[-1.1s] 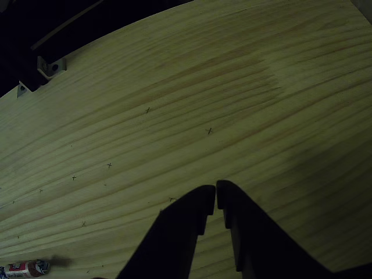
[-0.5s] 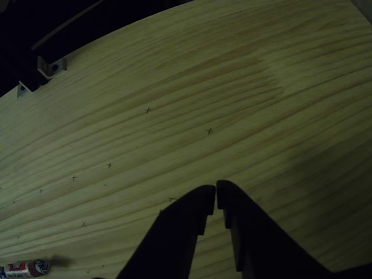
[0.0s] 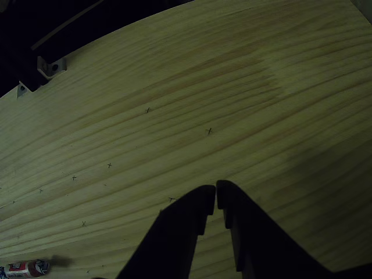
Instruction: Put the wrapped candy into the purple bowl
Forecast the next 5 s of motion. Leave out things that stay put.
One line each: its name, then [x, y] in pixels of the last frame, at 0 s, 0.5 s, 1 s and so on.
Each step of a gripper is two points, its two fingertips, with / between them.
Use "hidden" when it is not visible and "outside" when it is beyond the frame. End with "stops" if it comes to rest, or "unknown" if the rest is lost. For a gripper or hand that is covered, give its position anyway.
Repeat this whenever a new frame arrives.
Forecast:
White Rabbit wrapped candy: [21, 270] [18, 270] [12, 259] [58, 201] [104, 143] [146, 104] [172, 138] [181, 156] [187, 168] [192, 175] [198, 181]
black two-finger gripper: [214, 187]/[217, 182] [211, 186]/[217, 182] [214, 187]/[217, 182] [214, 187]/[217, 182] [214, 187]/[217, 182] [206, 186]/[217, 182] [161, 183]/[217, 182] [150, 183]/[217, 182] [151, 183]/[217, 182] [164, 183]/[218, 182] [177, 183]/[218, 182]

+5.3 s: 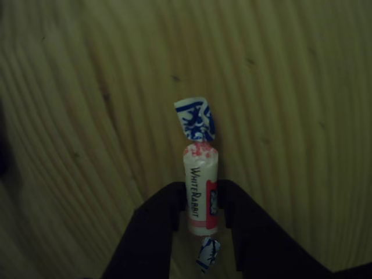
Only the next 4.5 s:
White Rabbit wrapped candy: [201, 185] [201, 185] [202, 185] [201, 185] [183, 185] [94, 186] [4, 186] hidden hidden hidden
black two-finger gripper: [185, 184]/[219, 182] [185, 184]/[219, 182] [185, 184]/[219, 182] [185, 184]/[219, 182] [188, 184]/[218, 182] [201, 185]/[218, 182] [214, 187]/[217, 182] stops

